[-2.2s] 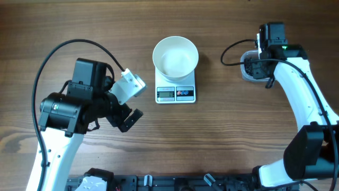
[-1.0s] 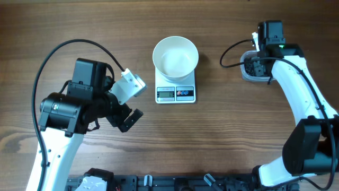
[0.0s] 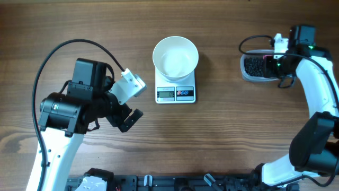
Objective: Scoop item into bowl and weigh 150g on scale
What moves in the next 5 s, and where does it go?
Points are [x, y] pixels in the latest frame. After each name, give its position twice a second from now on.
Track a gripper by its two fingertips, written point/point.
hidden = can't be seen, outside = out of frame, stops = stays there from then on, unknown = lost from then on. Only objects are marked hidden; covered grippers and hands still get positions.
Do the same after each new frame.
pink scoop with blue handle: [268, 64] [268, 65] [268, 66] [268, 67] [266, 69] [270, 69] [275, 68] [276, 62] [247, 53] [212, 46] [194, 52]
robot's right gripper: [268, 72]/[268, 72] [271, 74]/[271, 74] [269, 74]/[270, 74] [264, 76]/[265, 76] [261, 77]/[261, 77] [268, 75]/[268, 75] [276, 77]/[276, 77] [277, 71]/[277, 71] [251, 64]/[251, 64] [218, 55]/[218, 55] [199, 62]/[200, 62]

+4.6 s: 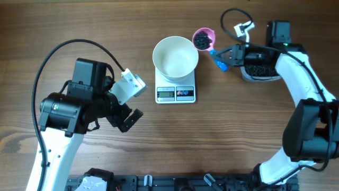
pink scoop with blue handle: [208, 45] [192, 53] [189, 51] [188, 51] [189, 49] [189, 49] [189, 48] [181, 50] [181, 49] [225, 53] [267, 63]
robot's right gripper: [213, 55]/[213, 55] [199, 62]/[199, 62] [195, 61]/[195, 61] [194, 61]/[195, 60] [194, 59]/[195, 59] [196, 58]/[196, 58] [195, 59]/[195, 59] [192, 62]/[192, 62] [194, 60]/[194, 59] [223, 50]/[224, 50] [267, 72]/[268, 72]

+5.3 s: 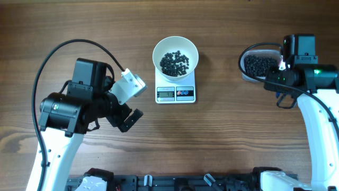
pink scoop with blue handle: [281, 74] [273, 72] hidden hidden [260, 65] [260, 68] [260, 68] [266, 68] [273, 67] [263, 62] [225, 48]
robot's right gripper: [278, 82]/[279, 82] [271, 76]/[271, 76] [276, 72]/[276, 72] [267, 75]/[267, 74] [258, 75]/[259, 75] [259, 77]/[260, 77] [256, 78]/[256, 78] [268, 78]/[268, 78] [274, 76]/[274, 77] [270, 71]/[270, 72] [232, 54]/[232, 55]

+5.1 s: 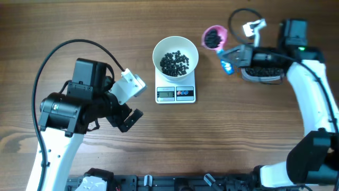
pink scoop with blue handle: [217, 45] [207, 45] [196, 45] [188, 45] [190, 43] [191, 41] [229, 49] [260, 68] [266, 68] [271, 59] [275, 62]
robot's right gripper: [220, 56]/[220, 56] [192, 65]/[193, 64] [197, 61]/[198, 61] [194, 60]/[195, 60] [196, 60]/[196, 60] [195, 62]/[195, 62] [230, 55]/[230, 55] [266, 80]/[266, 80] [268, 77]/[269, 77] [274, 73]/[275, 73] [281, 70]/[282, 70]

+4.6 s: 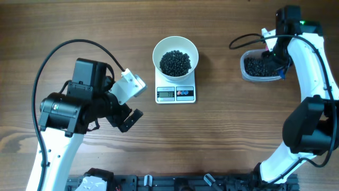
pink scoop with blue handle: [272, 57] [275, 64] [267, 69] [256, 68] [257, 68] [267, 66] [268, 65] [264, 65] [262, 55] [255, 33] [203, 36]
robot's right gripper: [277, 67]/[277, 66] [280, 72]/[281, 72] [270, 79]/[271, 79] [256, 79]/[257, 79] [253, 79]/[253, 79] [263, 75]/[264, 75] [267, 77]/[267, 78] [264, 74]/[264, 75] [260, 64]/[260, 64] [252, 45]/[252, 45] [199, 51]/[200, 51]

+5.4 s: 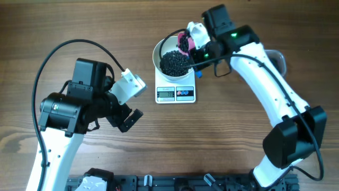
pink scoop with blue handle: [188, 49] [192, 52] hidden hidden hidden [255, 47] [271, 66] [266, 73] [262, 75] [259, 70] [258, 69]
robot's right gripper: [191, 61]/[192, 60] [195, 59]/[195, 59] [193, 57]/[193, 57] [193, 57]/[193, 57] [190, 53]/[191, 53] [259, 59]/[260, 59] [265, 79]/[265, 79] [266, 82]/[267, 82] [263, 81]/[268, 80] [257, 61]/[272, 67] [233, 49]/[233, 49]

